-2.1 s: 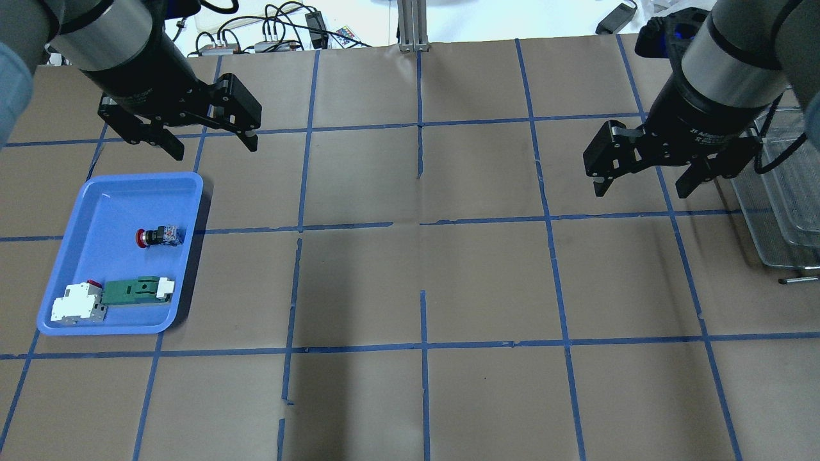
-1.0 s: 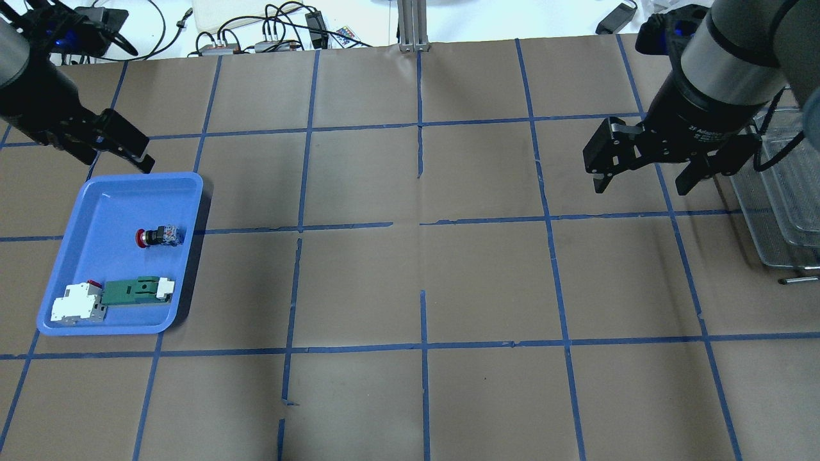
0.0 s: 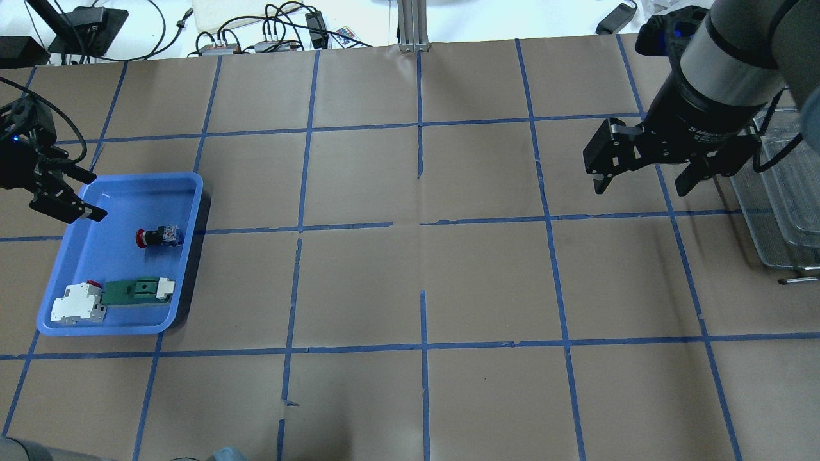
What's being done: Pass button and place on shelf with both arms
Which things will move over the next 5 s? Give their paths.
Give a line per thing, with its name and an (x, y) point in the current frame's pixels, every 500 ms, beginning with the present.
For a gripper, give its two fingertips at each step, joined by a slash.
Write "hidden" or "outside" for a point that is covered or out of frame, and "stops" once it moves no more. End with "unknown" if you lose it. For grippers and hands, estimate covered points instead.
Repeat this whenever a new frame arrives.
red push button: (160, 237) (160, 237) (160, 237) (160, 236) (159, 235) (156, 226) (160, 205) (214, 158) (291, 129) (390, 119) (454, 120)
robot's left gripper: (92, 180)/(102, 214) (118, 190)/(121, 226) (124, 200)/(121, 239) (145, 213)/(140, 251) (152, 218)/(146, 252) (152, 225)/(149, 242) (150, 198)/(145, 215) (191, 147)/(185, 166) (297, 125)/(291, 147) (398, 112)/(394, 137) (443, 116)/(439, 144)
robot's right gripper: (601, 187)/(677, 189) (600, 188)/(675, 189) (601, 189)/(675, 190) (599, 188)/(674, 190) (598, 187)/(673, 190) (598, 178)/(674, 192) (606, 146)/(677, 176) (628, 130)/(681, 181) (616, 124)/(654, 184) (617, 116)/(641, 181) (630, 90)/(647, 160)

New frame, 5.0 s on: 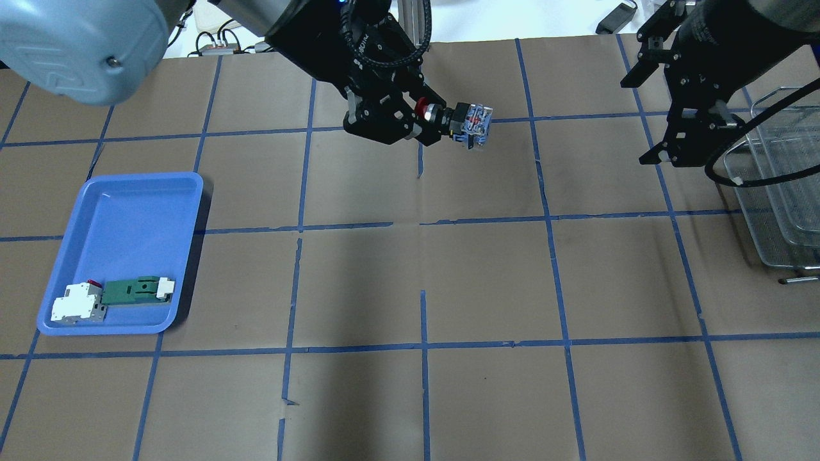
robot's right gripper: (630, 90)/(647, 160) (627, 93)/(641, 165) (587, 102)/(596, 176) (555, 87)/(559, 163) (516, 89)/(517, 162) (489, 103)/(489, 176) (476, 113)/(474, 187) (474, 117)/(472, 186) (480, 107)/(477, 176) (480, 107)/(477, 177) (475, 111)/(471, 180)

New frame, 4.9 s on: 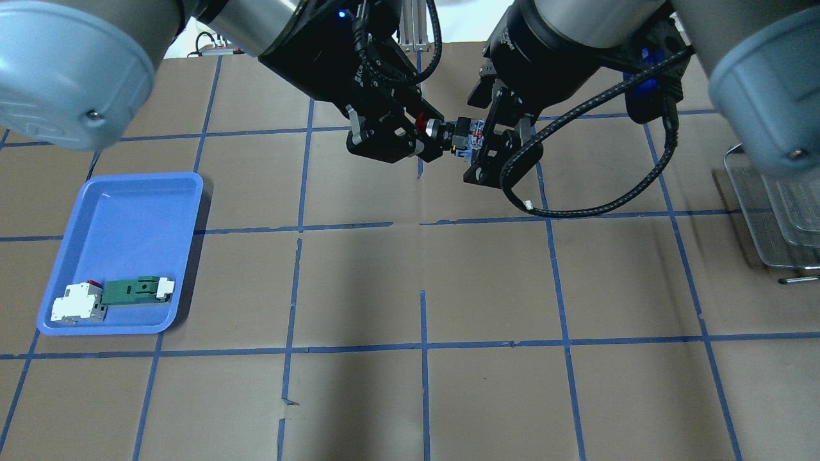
red push button: (452, 134) (452, 134) (452, 135) (452, 135) (450, 131) (450, 129) (450, 128) (459, 125) (558, 109) (635, 97) hidden
robot's left gripper: (441, 131)/(440, 160) (441, 131)/(440, 160) (441, 133)/(440, 162) (441, 133)/(440, 162) (441, 134)/(440, 163) (443, 134)/(442, 160) (439, 123)/(438, 166) (414, 106)/(415, 169) (325, 117)/(341, 171) (227, 109)/(258, 159) (183, 119)/(226, 159)
robot's right gripper: (476, 110)/(473, 180) (475, 110)/(472, 177) (478, 112)/(472, 177) (475, 127)/(470, 172) (467, 133)/(464, 163) (467, 131)/(463, 162) (470, 130)/(467, 161) (474, 127)/(472, 159) (546, 104)/(549, 135) (704, 89)/(719, 117) outside

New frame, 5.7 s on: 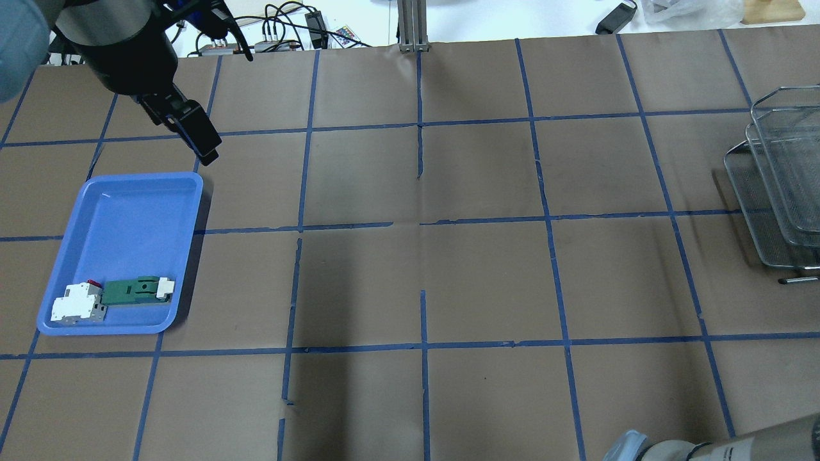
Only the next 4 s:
robot's left gripper: (165, 122)/(210, 160) (161, 112)/(207, 150) (160, 102)/(208, 139) (133, 109)/(199, 128) (127, 125)/(195, 138) stops
robot's right gripper: outside outside outside outside (796, 104)/outside (692, 123)/(765, 125) (610, 159)/(683, 156) (584, 162)/(656, 156) (572, 170)/(642, 164)

